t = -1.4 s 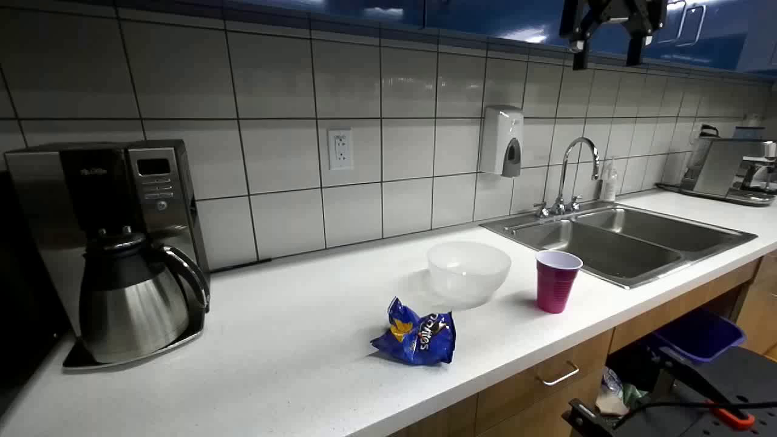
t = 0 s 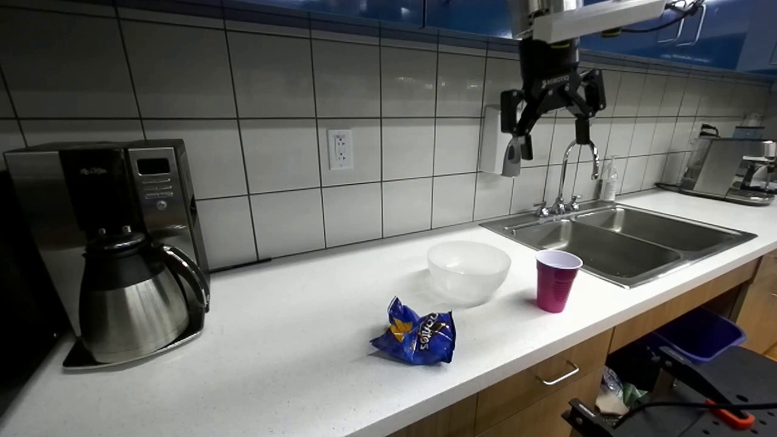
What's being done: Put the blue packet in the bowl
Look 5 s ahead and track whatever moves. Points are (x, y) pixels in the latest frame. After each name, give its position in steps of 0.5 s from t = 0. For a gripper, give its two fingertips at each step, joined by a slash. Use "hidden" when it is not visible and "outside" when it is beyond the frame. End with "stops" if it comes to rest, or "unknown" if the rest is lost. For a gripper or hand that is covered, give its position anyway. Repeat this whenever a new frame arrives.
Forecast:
gripper: (579, 144)/(530, 159) (560, 198)/(508, 216) (543, 244)/(489, 261) (511, 272)/(459, 285) (486, 282)/(436, 291) (472, 294)/(423, 299) (465, 313)/(417, 316) (461, 322)/(414, 325) (461, 323)/(414, 326) (454, 324)/(407, 324) (447, 331)/(414, 331)

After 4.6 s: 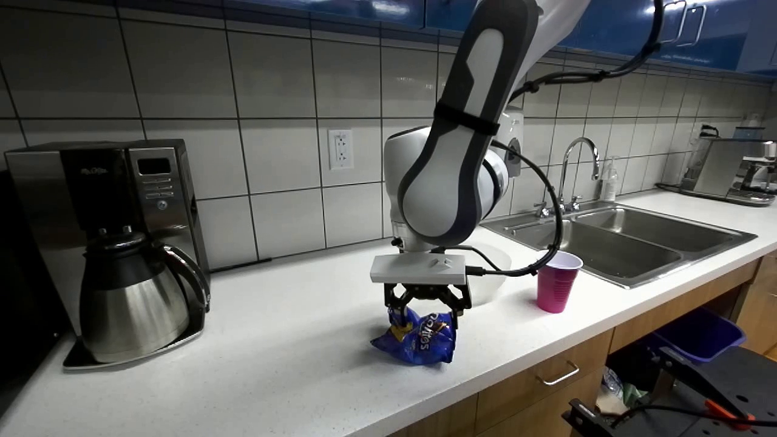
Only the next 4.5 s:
blue chip packet: (415, 336) (422, 339) (422, 325) (422, 311) (417, 291) (417, 261) (442, 247) (463, 255) (471, 279) (471, 279)
gripper: (453, 325)/(407, 325) (443, 331)/(416, 331) (430, 331)/(429, 331) (428, 316)/(427, 316) (417, 286)/(417, 286) (415, 256)/(415, 256) (443, 238)/(443, 238) (465, 248)/(465, 248) (476, 263)/(470, 262) (476, 258)/(448, 256)

